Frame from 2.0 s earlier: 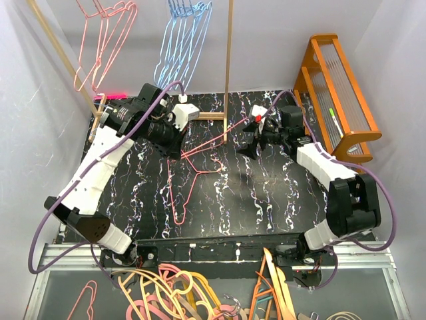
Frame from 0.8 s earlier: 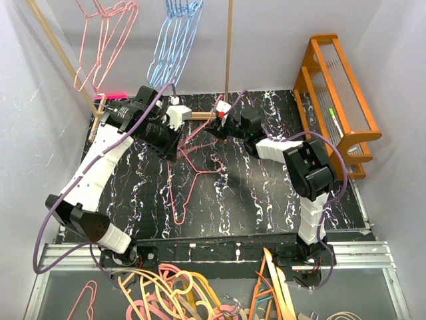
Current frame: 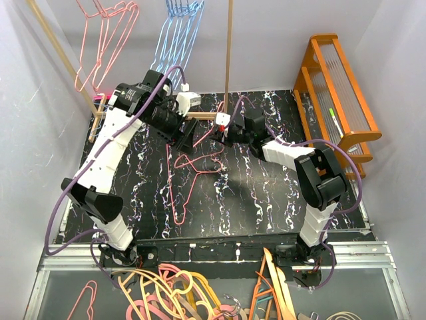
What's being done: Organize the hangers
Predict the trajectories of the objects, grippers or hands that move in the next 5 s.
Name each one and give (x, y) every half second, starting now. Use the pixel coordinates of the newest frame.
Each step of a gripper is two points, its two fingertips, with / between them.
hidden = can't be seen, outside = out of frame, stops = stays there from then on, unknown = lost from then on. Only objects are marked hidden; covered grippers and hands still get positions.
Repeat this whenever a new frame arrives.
pink wire hanger: (203, 142) (202, 143) (197, 148) (167, 140) (133, 91) (112, 52) (105, 37) (108, 37) (106, 39) (107, 38) (109, 37)
robot's left gripper: (180, 145)/(193, 154) (183, 158)/(188, 161) (182, 160)/(183, 160) (137, 170)/(138, 170) (106, 122)/(107, 122) (100, 81)/(101, 82) (95, 56)/(97, 56) (107, 66)/(108, 66) (110, 104)/(135, 111) (151, 173)/(165, 191) (154, 168)/(171, 183)
robot's right gripper: (209, 137)/(209, 136) (209, 137)/(209, 136) (205, 152)/(208, 135) (215, 135)/(222, 112) (223, 134)/(232, 113) (224, 140)/(232, 120) (225, 142)/(233, 121) (225, 143)/(234, 123) (225, 148)/(233, 128) (220, 181)/(215, 159) (206, 176)/(203, 166)

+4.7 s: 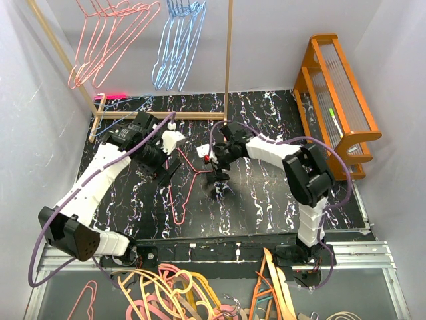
pink wire hanger: (186, 178) (186, 178) (185, 184) (191, 172) (193, 171) (195, 172) (196, 173) (196, 173) (196, 173) (195, 173) (192, 172)
robot's left gripper: (152, 169)/(169, 185) (154, 168)/(171, 183) (155, 168)/(172, 183) (163, 171)/(177, 191) (161, 179)/(174, 200) (176, 179)/(190, 199) (176, 185)/(191, 203) (173, 183)/(187, 201) (174, 183)/(188, 202) (177, 181)/(189, 201) (179, 183)/(191, 204)
robot's right gripper: (211, 181)/(205, 164) (205, 177)/(203, 169) (203, 175)/(203, 174) (208, 169)/(209, 168) (215, 172)/(215, 171) (213, 168)/(214, 167) (212, 177)/(221, 165) (214, 176)/(218, 168) (216, 177)/(219, 169) (214, 178)/(215, 176) (212, 173)/(212, 172)

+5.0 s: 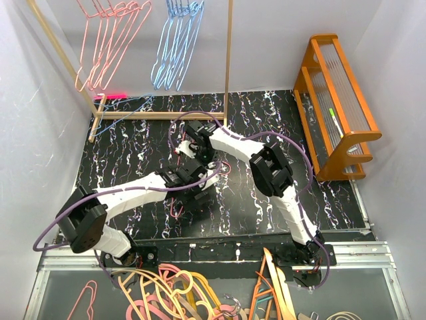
pink wire hanger: (192, 172) (192, 173) (190, 170) (189, 169) (188, 167) (188, 166) (189, 166) (195, 171) (197, 167) (205, 159) (206, 157)
robot's left gripper: (180, 183)/(191, 204) (175, 185)/(186, 206) (178, 187)/(188, 205) (179, 187)/(187, 203) (178, 187)/(178, 188) (169, 195)/(169, 196) (174, 192)/(175, 193) (180, 196)/(181, 197) (184, 187)/(184, 188) (178, 177)/(179, 180) (172, 187)/(172, 188)
robot's right gripper: (212, 173)/(212, 172) (213, 177)/(214, 176) (209, 173)/(210, 172) (206, 170)/(206, 169) (203, 166)/(204, 165) (203, 154)/(207, 147) (261, 129)/(270, 111) (241, 139)/(234, 115) (218, 148)/(217, 147) (230, 149)/(229, 148) (230, 149)/(230, 148)

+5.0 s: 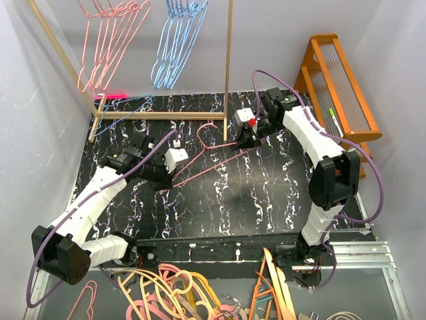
pink wire hanger: (206, 157) (181, 149) (151, 159) (122, 111) (122, 68) (122, 60) (120, 57) (116, 45) (112, 38) stops
robot's left gripper: (172, 186)/(172, 187) (151, 184)/(152, 184) (130, 193)/(131, 193) (113, 143)/(114, 143) (112, 97)/(113, 97) (108, 77)/(109, 77) (100, 94)/(101, 95) (104, 78)/(105, 78) (100, 56)/(101, 56) (109, 54)/(110, 54) (110, 71)/(111, 71)
robot's right gripper: (230, 149)/(230, 148) (223, 140)/(220, 119) (223, 119)/(224, 98) (229, 126)/(231, 107) (228, 128)/(232, 110) (229, 133)/(233, 115) (230, 139)/(235, 121) (231, 141)/(236, 123) (232, 144)/(237, 125) (232, 145)/(236, 126) (230, 146)/(234, 127)

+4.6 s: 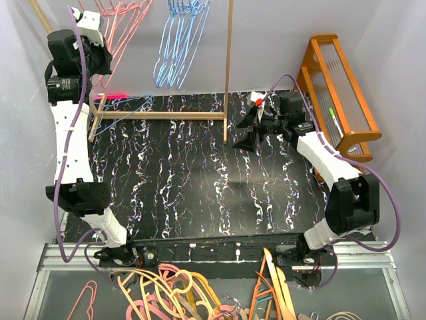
pink wire hanger: (111, 37) (109, 36) (107, 36) (106, 36) (100, 35) (95, 35) (99, 36) stops
pink wire hanger: (114, 37) (112, 37) (111, 37) (110, 37) (105, 36) (101, 36) (103, 37) stops
robot's left gripper: (110, 55)/(111, 56) (106, 71)/(107, 71) (73, 71)/(103, 74) (124, 136)/(142, 141) (100, 127)/(119, 124) (97, 139)/(114, 128) (93, 149)/(105, 131) (104, 147)/(113, 129) (105, 151)/(108, 131) (104, 134)/(108, 118) (105, 119)/(105, 118)
robot's right gripper: (231, 145)/(236, 126) (229, 147)/(233, 129) (227, 151)/(231, 133) (223, 155)/(228, 136) (226, 170)/(230, 150) (224, 170)/(228, 149) (222, 166)/(224, 144) (228, 163)/(229, 139) (240, 160)/(238, 136) (238, 172)/(235, 150) (242, 180)/(239, 158)

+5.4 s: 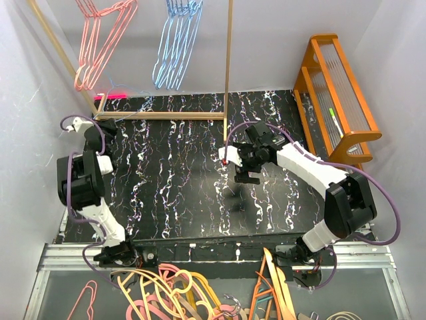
blue wire hanger: (122, 105) (134, 114) (158, 139) (159, 144) (163, 148) (173, 150) (187, 148) (202, 146) (210, 146) (209, 150) (209, 151)
robot's left gripper: (111, 119)/(111, 119) (126, 133)/(127, 132) (142, 152)/(143, 152) (143, 159)/(144, 160) (142, 161)/(143, 162) (138, 148)/(151, 157) (161, 154)/(167, 172) (170, 130)/(171, 153) (176, 138)/(174, 160) (175, 137)/(172, 157) (174, 138)/(171, 157)
robot's right gripper: (243, 183)/(241, 160) (242, 184)/(240, 161) (202, 143)/(200, 122) (182, 153)/(180, 135) (164, 147)/(164, 139) (198, 146)/(198, 145) (212, 151)/(212, 150) (214, 150)/(214, 149) (214, 150)/(214, 148) (214, 145)/(213, 144) (214, 145)/(214, 144)

